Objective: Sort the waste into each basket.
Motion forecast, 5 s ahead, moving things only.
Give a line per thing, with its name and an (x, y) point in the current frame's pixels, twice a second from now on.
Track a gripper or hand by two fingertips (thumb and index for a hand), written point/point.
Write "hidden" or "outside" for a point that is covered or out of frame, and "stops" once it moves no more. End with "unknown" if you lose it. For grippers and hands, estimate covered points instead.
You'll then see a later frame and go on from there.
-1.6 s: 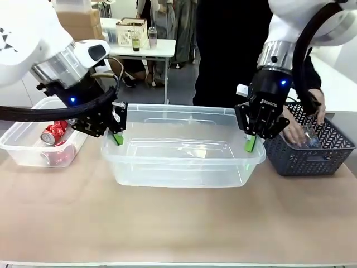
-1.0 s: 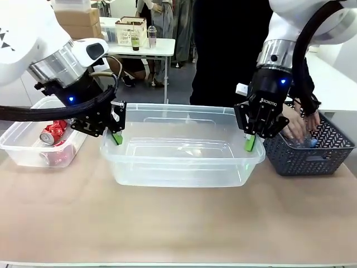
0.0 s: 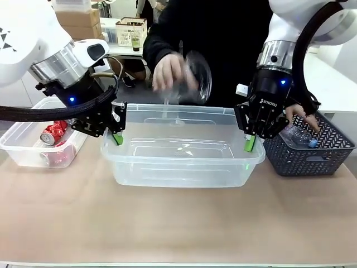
large clear plastic bin: (183, 145) (183, 145) (183, 145) (183, 145) (183, 145) (183, 145) (183, 145) (183, 145) (183, 145) (182, 134) (182, 119)
clear plastic cup: (187, 79) (179, 134) (176, 143) (170, 145) (168, 147) (160, 147) (149, 154) (144, 156) (144, 156) (146, 145) (151, 129)
water bottle with blue cap: (297, 135) (253, 110) (182, 65) (177, 141) (176, 145) (182, 140) (186, 139) (188, 138) (188, 138) (186, 128) (186, 115)
clear plastic cylindrical container: (307, 136) (302, 134) (297, 130) (298, 116) (216, 73) (187, 108) (188, 134) (188, 144) (188, 145) (187, 133) (187, 118)
hand on the left: (195, 87)/(180, 85) (184, 94)/(173, 105) (179, 54)/(168, 69) (190, 82)/(186, 88) (207, 55)/(201, 81) (190, 76)/(171, 84) (190, 78)/(180, 85) (171, 83)/(169, 94) (138, 90)/(146, 107) (125, 89)/(140, 111) (131, 87)/(144, 109)
hand on the right: (289, 124)/(319, 131) (288, 120)/(309, 133) (286, 113)/(298, 125) (287, 105)/(292, 122) (226, 55)/(221, 88) (239, 79)/(233, 92) (236, 82)/(230, 94) (235, 86)/(226, 101) (235, 92)/(221, 112) (227, 92)/(215, 116) (225, 91)/(214, 113)
robot's left gripper: (121, 142)/(120, 142) (121, 142)/(120, 142) (121, 142)/(120, 142) (121, 142)/(120, 142) (121, 142)/(120, 142) (121, 142)/(120, 142) (121, 142)/(120, 142) (121, 142)/(120, 142) (121, 142)/(120, 142) (122, 136)/(121, 137) (131, 113)/(129, 113)
robot's right gripper: (252, 153)/(249, 152) (252, 153)/(249, 152) (252, 153)/(249, 152) (252, 153)/(249, 152) (252, 153)/(249, 152) (252, 153)/(249, 152) (252, 153)/(249, 152) (252, 153)/(249, 152) (252, 153)/(249, 152) (248, 145)/(246, 144) (237, 123)/(235, 122)

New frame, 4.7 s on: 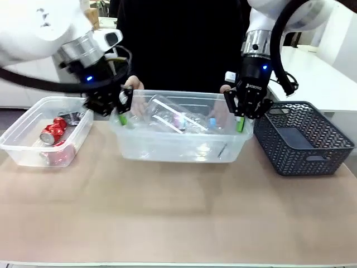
large clear plastic bin: (181, 126) (183, 115) (184, 116) (184, 116) (190, 114) (189, 115) (186, 116) (183, 117) (177, 118) (149, 124) (126, 131)
clear plastic cup: (147, 137) (154, 125) (155, 126) (155, 126) (160, 124) (159, 125) (157, 126) (155, 126) (150, 125) (131, 135) (111, 144)
water bottle with blue cap: (185, 122) (186, 111) (186, 112) (186, 112) (192, 110) (191, 111) (189, 113) (187, 114) (185, 116) (161, 122) (143, 129)
clear plastic cylindrical container: (187, 126) (186, 113) (187, 114) (187, 114) (193, 113) (193, 114) (190, 116) (187, 117) (185, 119) (149, 123) (122, 130)
hand on the left: (126, 87)/(142, 109) (134, 88)/(146, 108) (134, 88)/(147, 109) (134, 88)/(147, 109) (140, 85)/(154, 108) (141, 85)/(154, 107) (141, 85)/(153, 107) (139, 87)/(153, 108) (140, 86)/(150, 108) (138, 93)/(143, 106) (134, 100)/(138, 108)
hand on the right: (222, 91)/(213, 117) (228, 90)/(214, 111) (228, 92)/(214, 112) (228, 92)/(214, 112) (230, 84)/(219, 107) (228, 85)/(218, 106) (225, 87)/(215, 107) (224, 90)/(215, 110) (222, 93)/(214, 115) (186, 109)/(184, 129) (177, 110)/(177, 125)
robot's left gripper: (126, 123)/(124, 123) (133, 113)/(132, 113) (132, 113)/(131, 113) (133, 113)/(131, 113) (147, 104)/(127, 108) (144, 91)/(119, 98) (142, 95)/(115, 102) (140, 97)/(114, 103) (140, 97)/(114, 104) (132, 92)/(105, 98) (93, 111)/(63, 119)
robot's right gripper: (242, 133)/(240, 133) (237, 121)/(235, 120) (237, 122)/(235, 121) (237, 121)/(235, 121) (256, 107)/(233, 99) (252, 101)/(233, 94) (254, 98)/(230, 87) (253, 102)/(229, 92) (254, 102)/(230, 92) (301, 84)/(276, 70) (349, 127)/(325, 117)

